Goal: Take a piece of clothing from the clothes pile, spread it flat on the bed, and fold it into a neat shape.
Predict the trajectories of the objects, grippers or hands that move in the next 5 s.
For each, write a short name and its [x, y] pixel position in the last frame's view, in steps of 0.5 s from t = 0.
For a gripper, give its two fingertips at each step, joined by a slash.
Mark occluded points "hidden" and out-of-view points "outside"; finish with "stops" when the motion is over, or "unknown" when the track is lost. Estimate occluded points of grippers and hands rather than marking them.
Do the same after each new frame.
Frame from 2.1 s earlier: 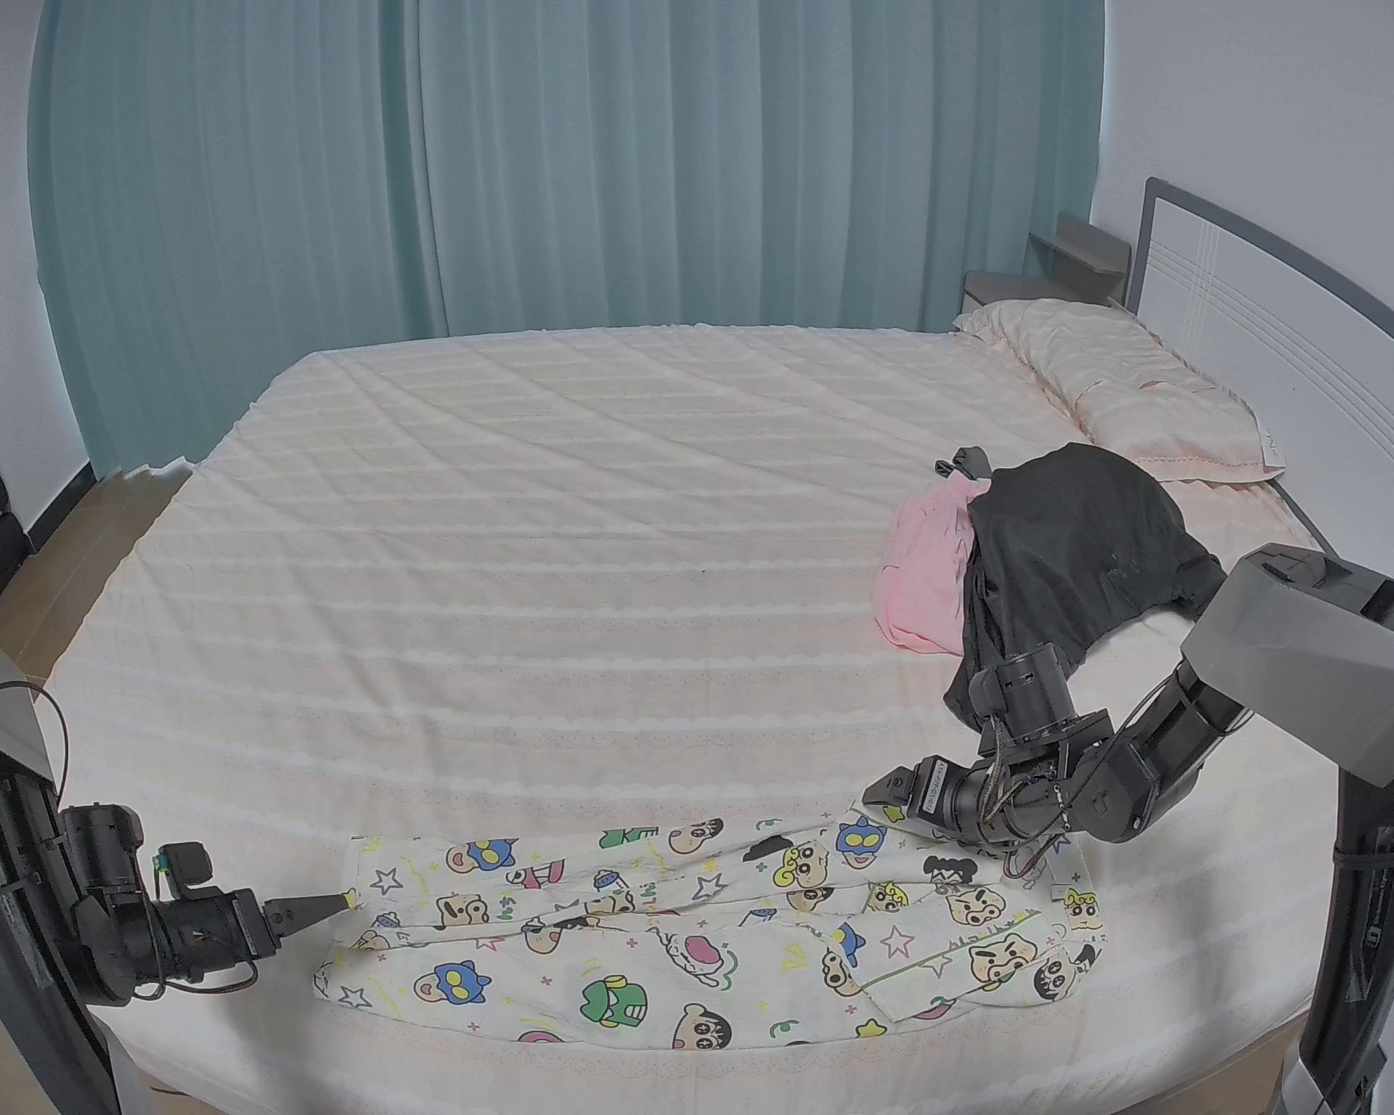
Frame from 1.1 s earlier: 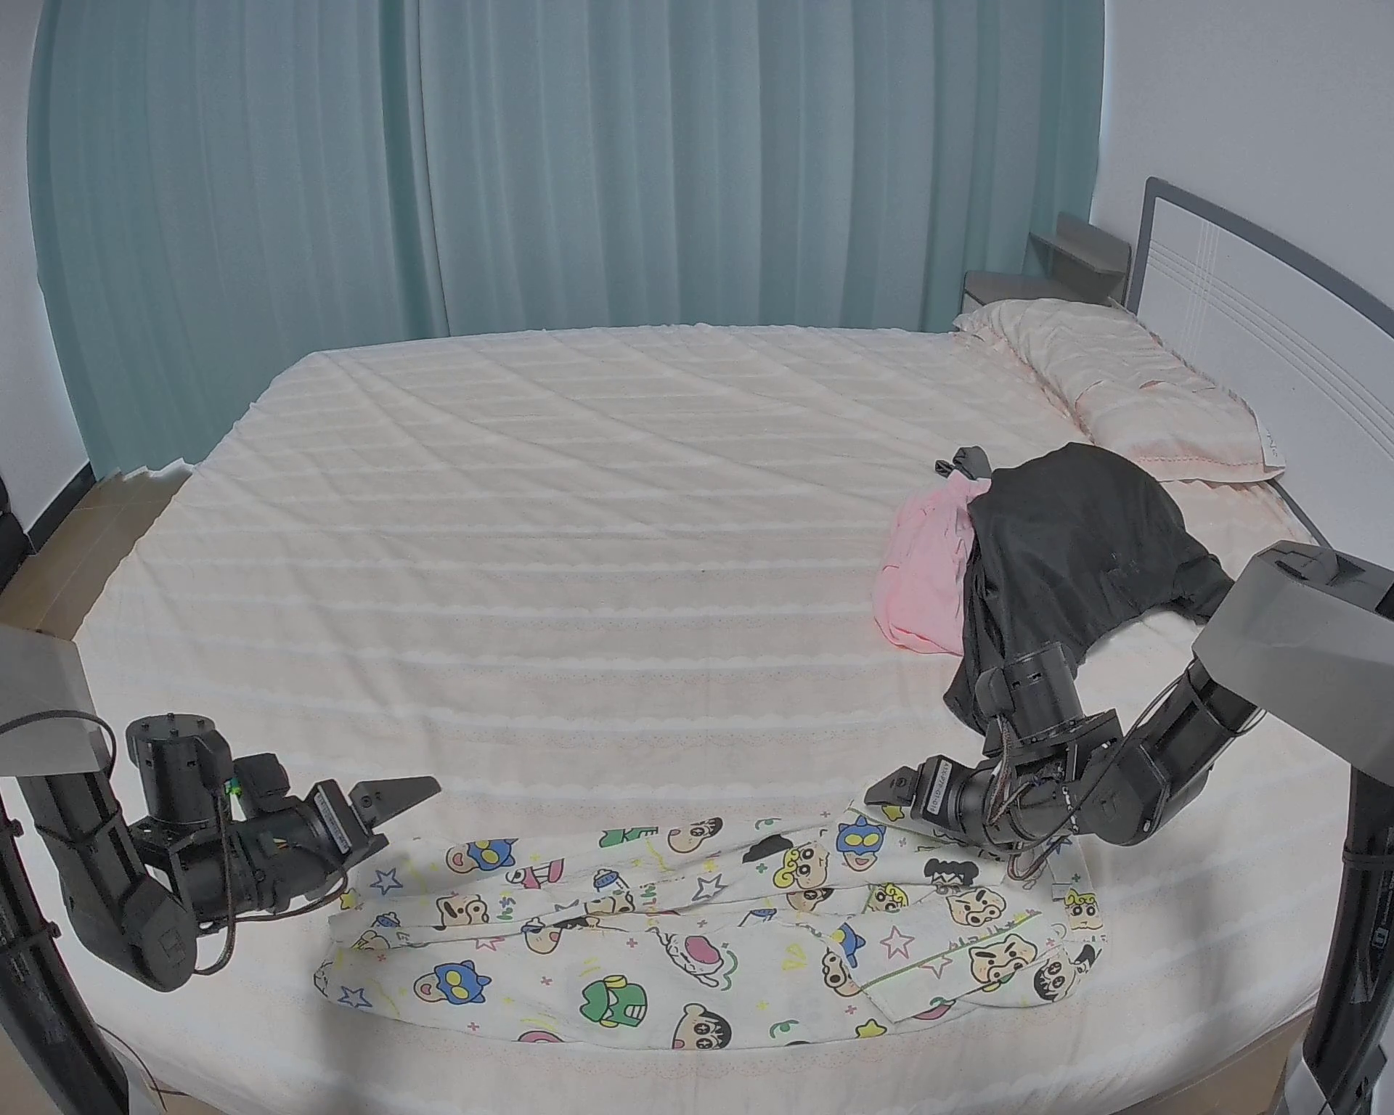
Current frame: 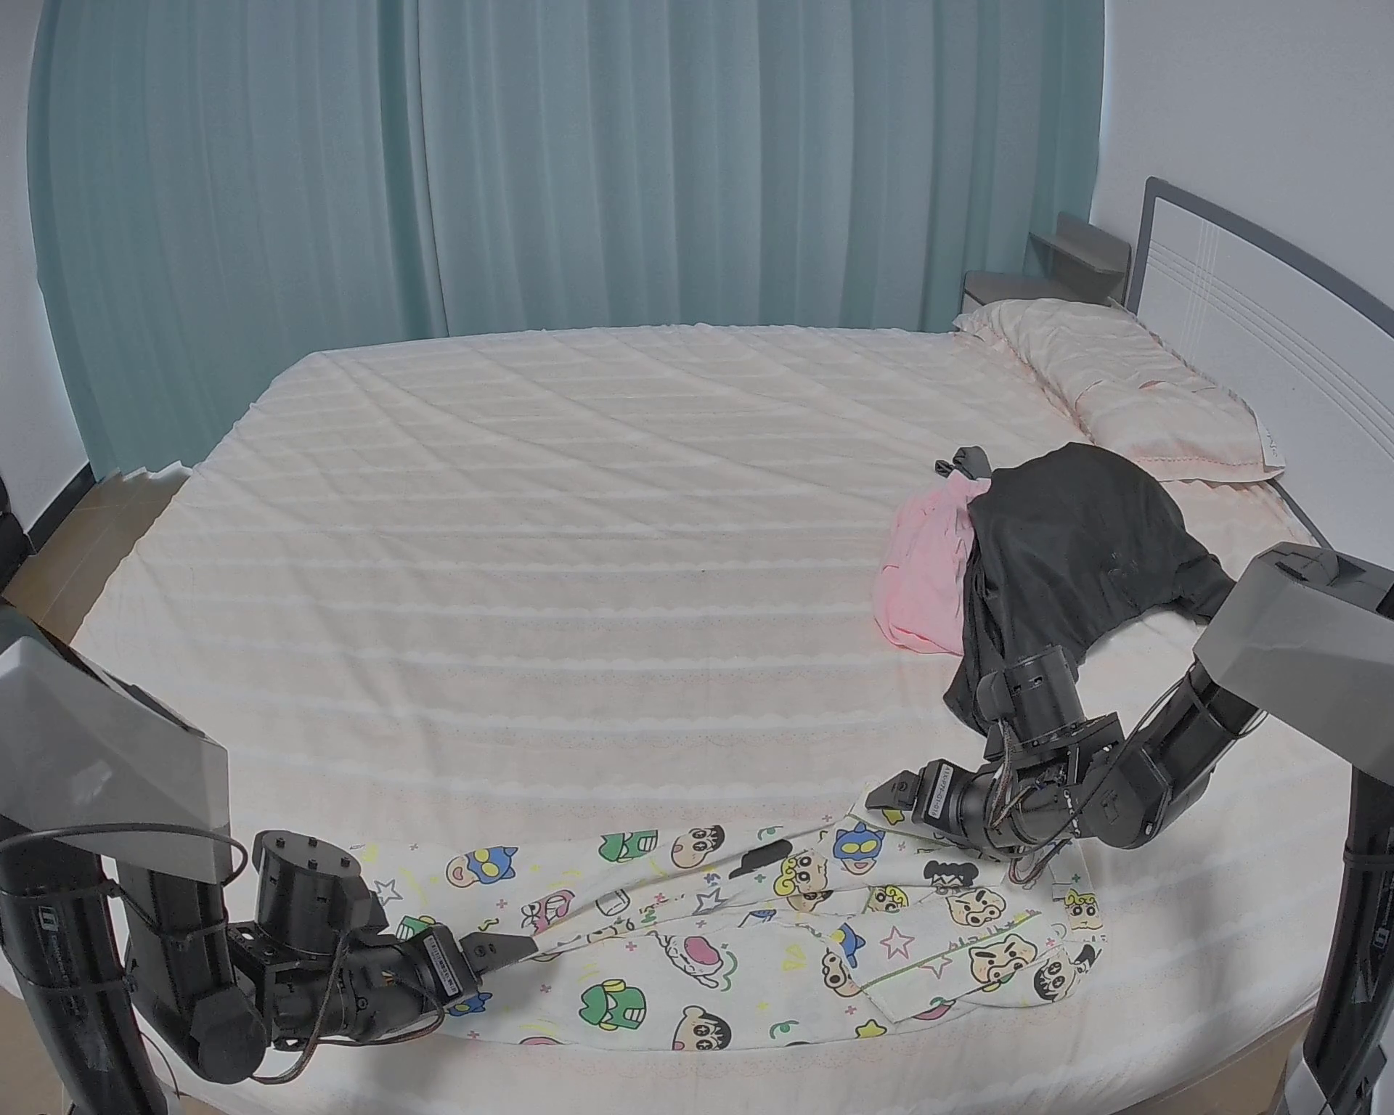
robot's left gripper: [453, 986]/[531, 946] [393, 910]/[455, 853] [328, 899]/[381, 837] [343, 939]/[398, 882] [339, 952]/[395, 897] [353, 957]/[411, 904] [377, 941]/[384, 934] [363, 917]/[365, 914] [350, 857]/[353, 855] [346, 848]/[349, 845] [323, 916]/[377, 862]
robot's right gripper: [873, 801]/[957, 838] [874, 801]/[958, 837] [874, 801]/[958, 837] [873, 802]/[958, 838] [873, 803]/[957, 839] [873, 803]/[957, 839] [873, 803]/[957, 839] [874, 802]/[958, 838] [894, 772]/[975, 817] [958, 810]/[1037, 860] [960, 828]/[1040, 877]

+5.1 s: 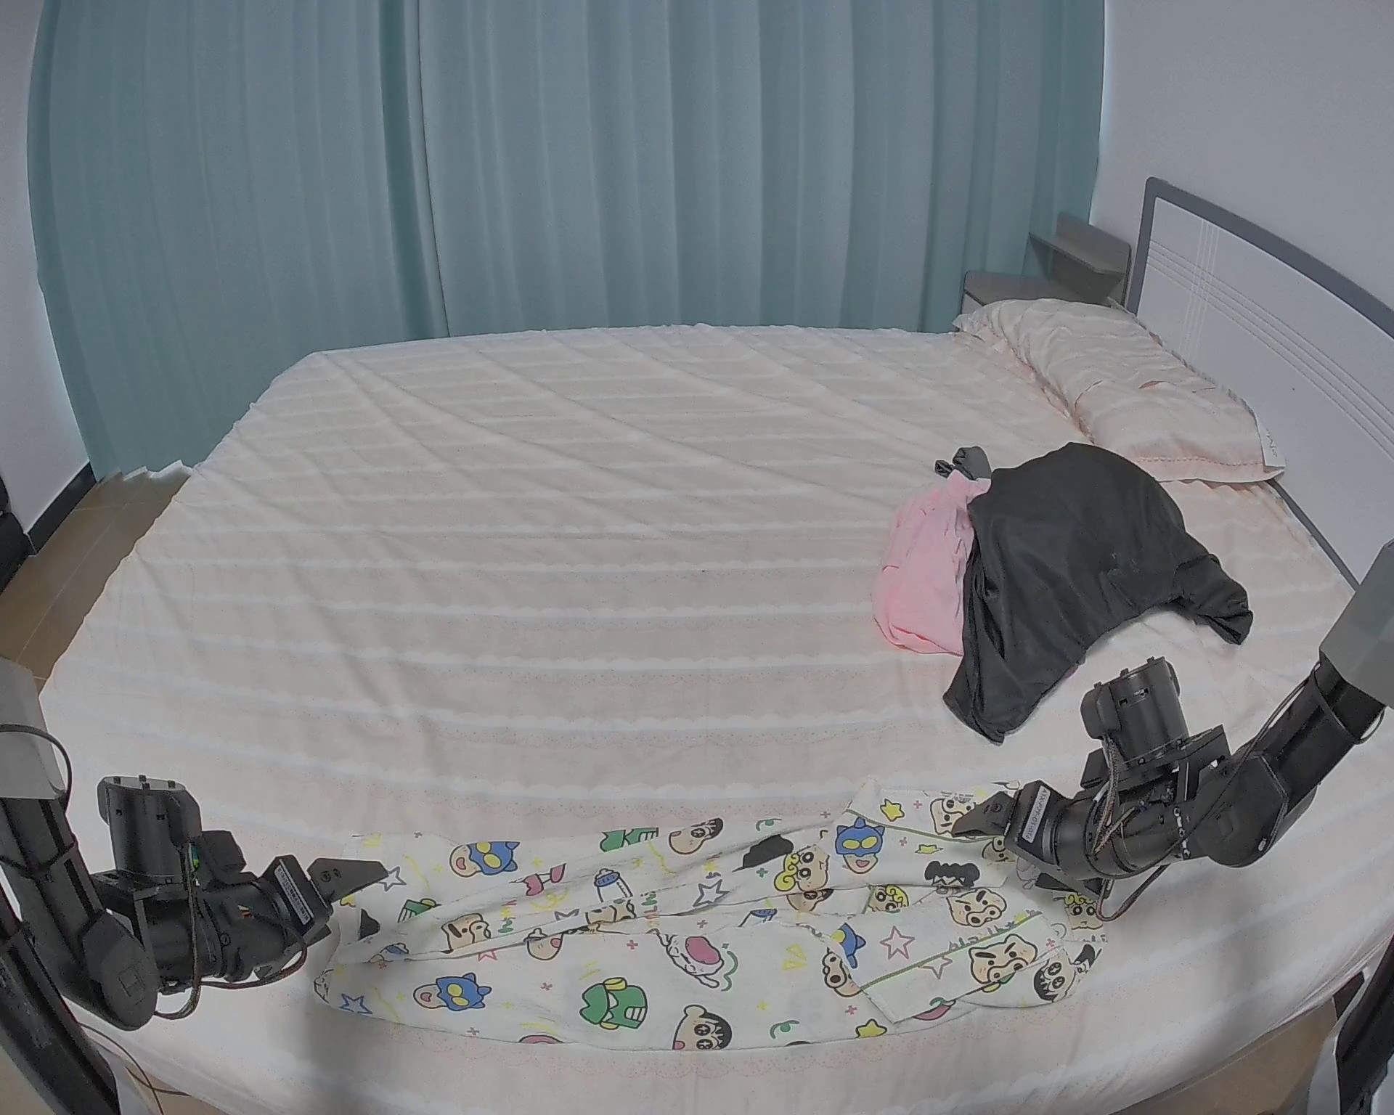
white cartoon-print shirt: [723, 923] [723, 923] [723, 923] [723, 923] [722, 923] [719, 921] [714, 917] [706, 908] stops
robot's left gripper: [326, 925]/[381, 871] [349, 913]/[402, 858] [354, 914]/[408, 862] [358, 910]/[411, 865] [376, 895]/[378, 893] [364, 858]/[366, 856] [362, 820]/[365, 818] [354, 752]/[357, 750] [354, 722]/[356, 719] [357, 720]/[359, 717] [373, 747]/[375, 745]
robot's right gripper: [959, 829]/[1039, 878] [958, 829]/[1038, 877] [953, 834]/[1033, 881] [951, 832]/[1032, 879] [951, 834]/[1032, 881] [952, 834]/[1032, 881] [956, 830]/[1034, 880] [954, 835]/[1031, 885] [960, 850]/[983, 866] [975, 826]/[978, 829] [995, 837]/[999, 840]

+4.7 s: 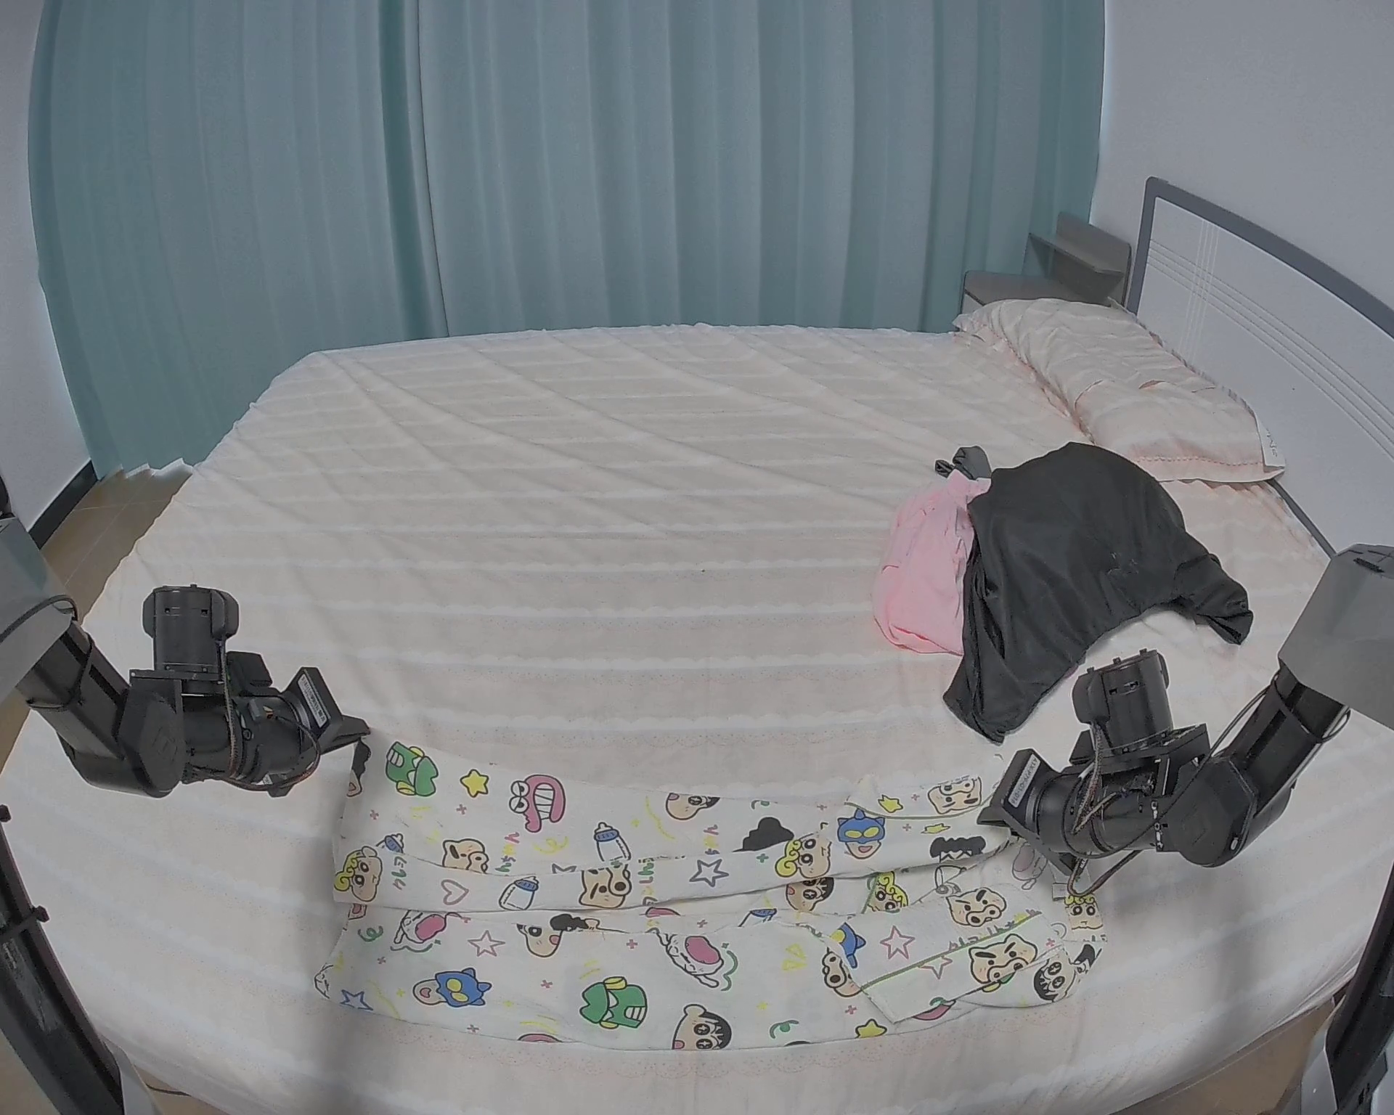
white cartoon-print shirt: [701, 899] [710, 908] [712, 910] [712, 912] [712, 913] [712, 913] [710, 913] [708, 915] [706, 913] [702, 884] [700, 864]
robot's left gripper: [362, 731]/[365, 728] [376, 753]/[380, 749] [340, 779]/[393, 720] [346, 832]/[409, 821] [351, 858]/[416, 855] [359, 861]/[422, 857] [380, 860]/[383, 859] [365, 858]/[368, 858] [347, 793]/[350, 792] [370, 717]/[372, 716] [370, 671]/[372, 669]
robot's right gripper: [983, 815]/[986, 818] [997, 847]/[1001, 850] [994, 859]/[998, 862] [989, 873]/[992, 876] [987, 877]/[991, 880] [987, 877]/[991, 879] [988, 877]/[991, 879] [988, 875]/[992, 878] [984, 852]/[988, 855] [979, 772]/[982, 775] [985, 667]/[988, 671]

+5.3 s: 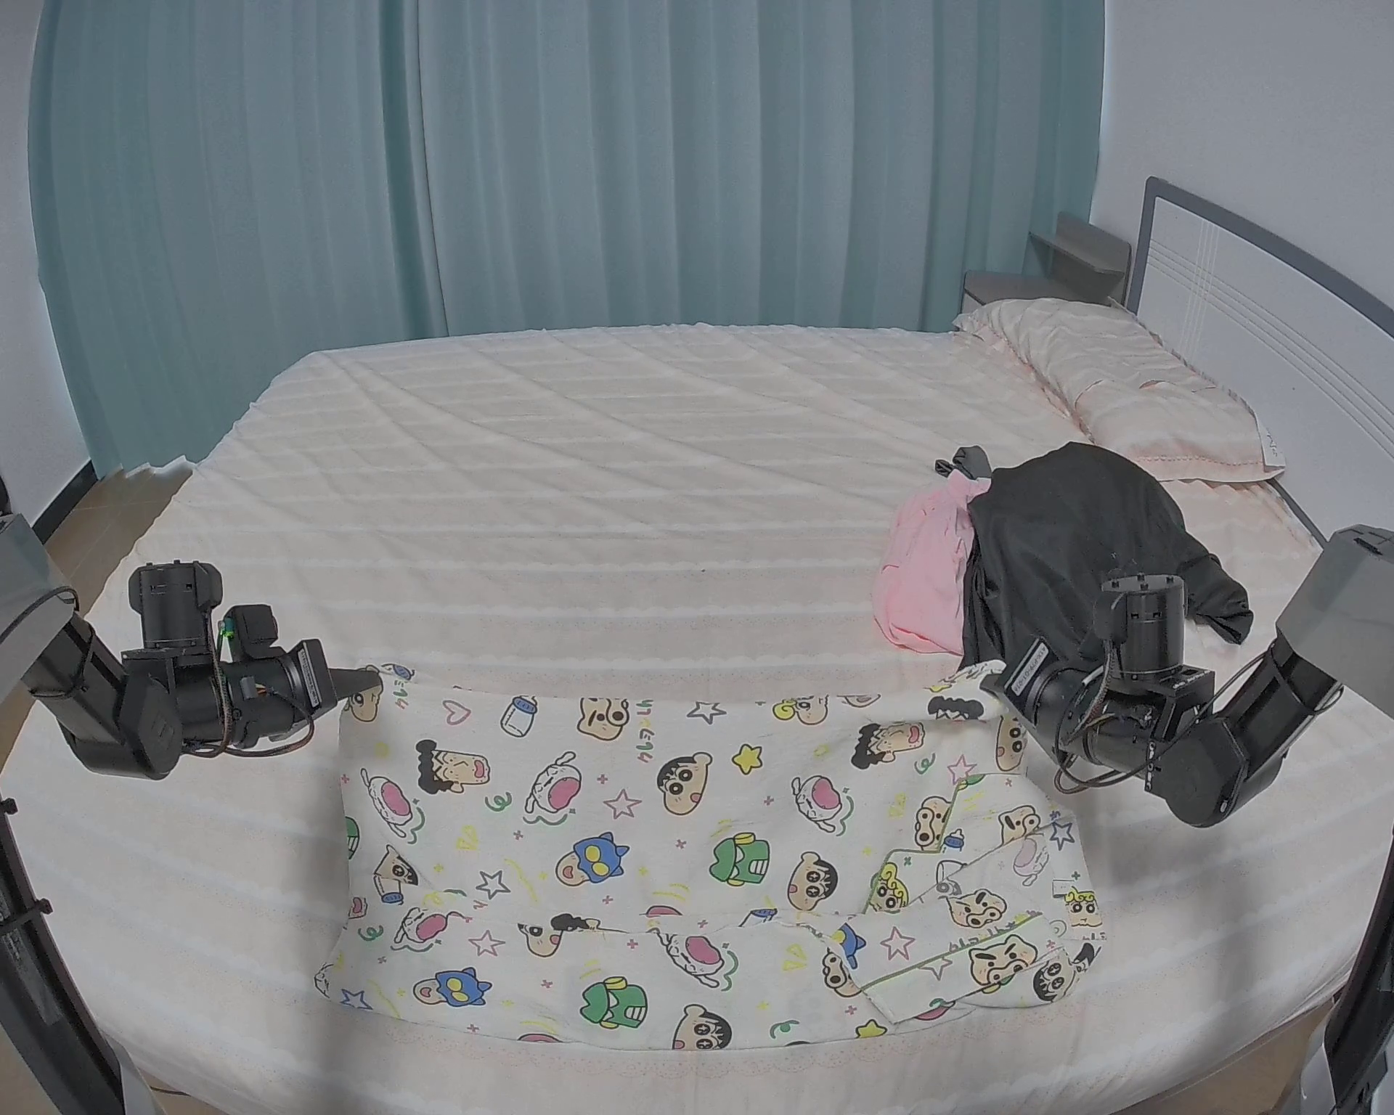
white cartoon-print shirt: [701, 860] [705, 884] [709, 908] stops
robot's left gripper: [373, 680]/[375, 678] [367, 732]/[370, 730] [373, 841]/[375, 840] [359, 897]/[402, 877] [313, 876]/[364, 837] [320, 846]/[357, 782] [356, 813]/[407, 755] [358, 860]/[418, 816] [377, 864]/[394, 853] [375, 834]/[378, 832] [351, 845]/[353, 844]
robot's right gripper: [987, 680]/[990, 683] [990, 766]/[993, 769] [992, 847]/[996, 849] [973, 857]/[1029, 885] [979, 779]/[1048, 827] [923, 800]/[990, 855] [952, 806]/[1014, 863] stops

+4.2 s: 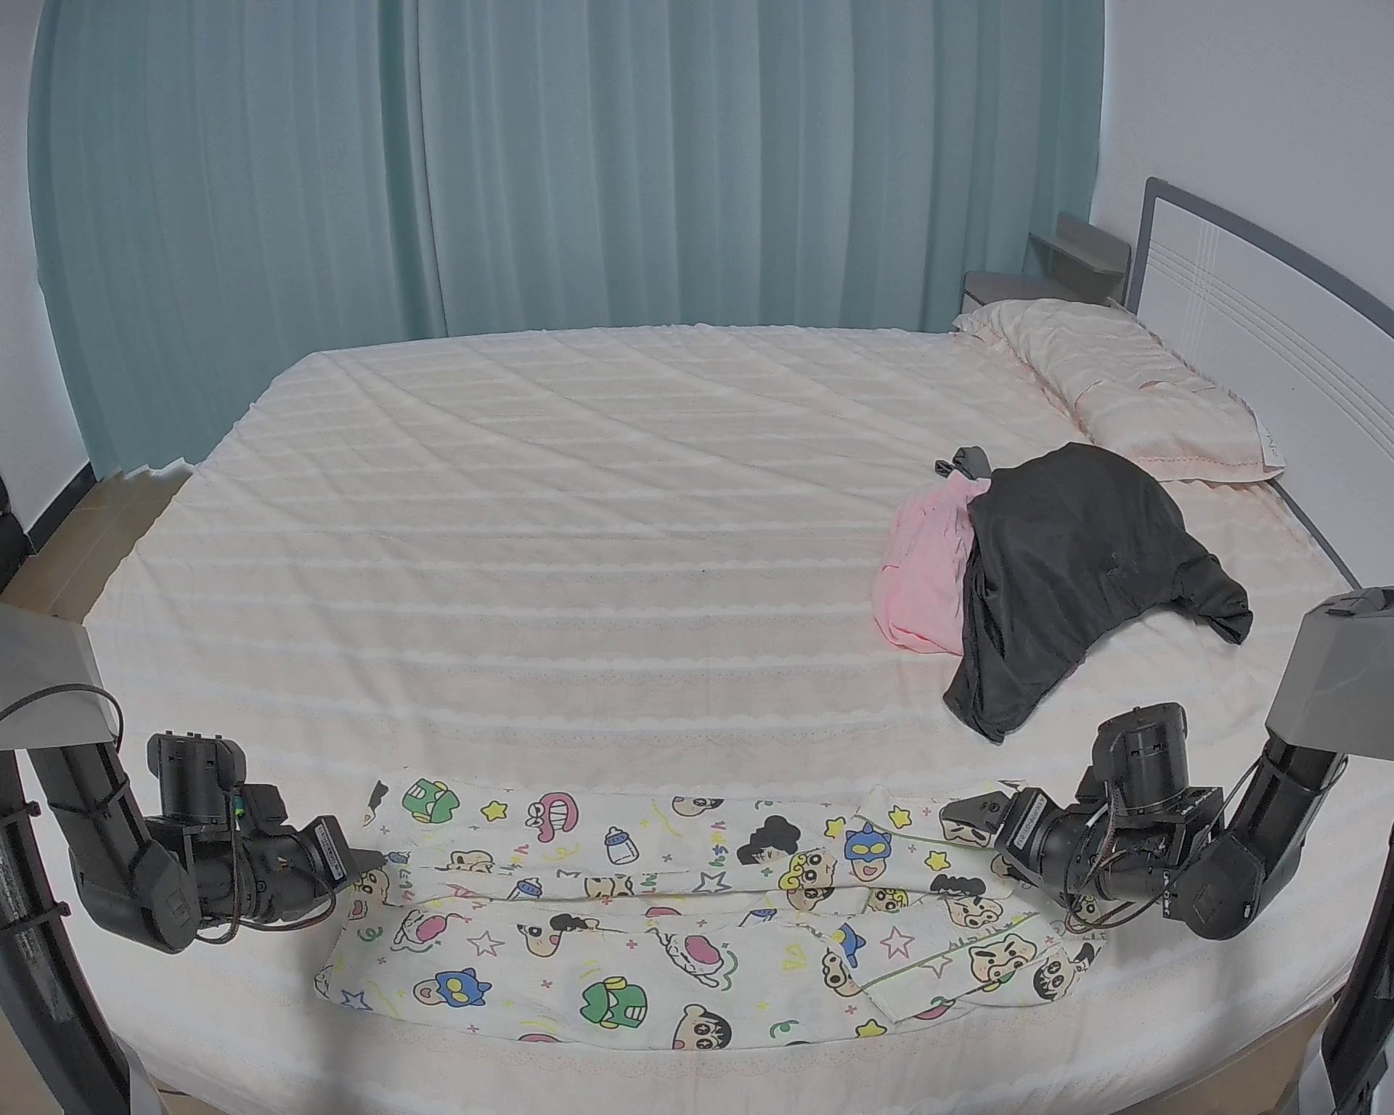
robot's left gripper: [379, 861]/[382, 859] [375, 820]/[378, 818] [353, 870]/[356, 869] [306, 875]/[363, 845] [344, 807]/[398, 766] [373, 824]/[421, 800] [390, 793]/[393, 792] [385, 754]/[388, 752] [382, 725]/[384, 723] [386, 738]/[389, 736] [361, 771]/[416, 731]
robot's right gripper: [949, 811]/[1012, 867] [949, 812]/[1013, 867] [949, 813]/[1013, 868] [948, 814]/[1012, 869] [946, 819]/[1011, 873] [946, 820]/[1011, 874] [946, 820]/[1011, 874] [947, 818]/[1011, 872] [956, 810]/[1020, 865] [978, 822]/[1047, 872] [947, 843]/[1017, 890]

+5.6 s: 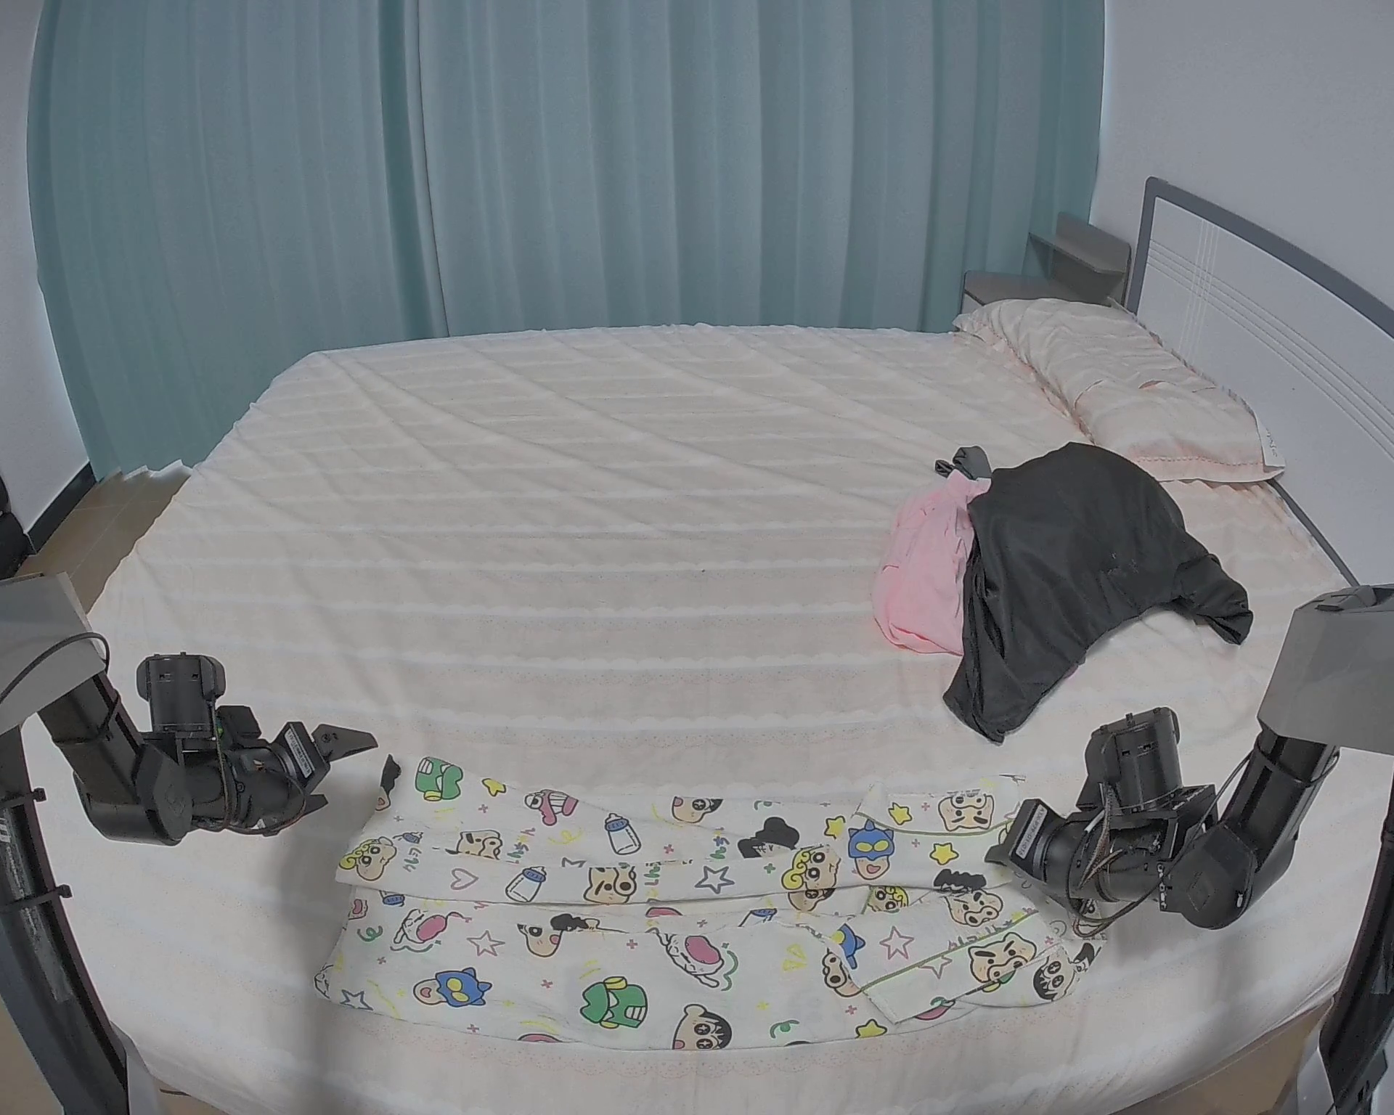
white cartoon-print shirt: [710, 906] [712, 906] [712, 906] [712, 906] [712, 906] [708, 905] [688, 899] [617, 887] [503, 871] [487, 872] [536, 884]
robot's left gripper: [325, 798]/[372, 743] [322, 817]/[370, 762] [324, 858]/[385, 833] [360, 882]/[429, 866] [373, 886]/[446, 869] [407, 888]/[411, 887] [364, 851]/[368, 849] [291, 809]/[294, 808] [156, 733]/[159, 731] [225, 723]/[229, 721] [498, 768]/[505, 767]
robot's right gripper: [991, 854]/[994, 856] [1002, 845]/[1016, 855] [986, 821]/[1054, 869] [983, 818]/[1052, 864] [978, 821]/[1049, 867] [981, 811]/[1050, 858] [996, 796]/[1063, 843] stops

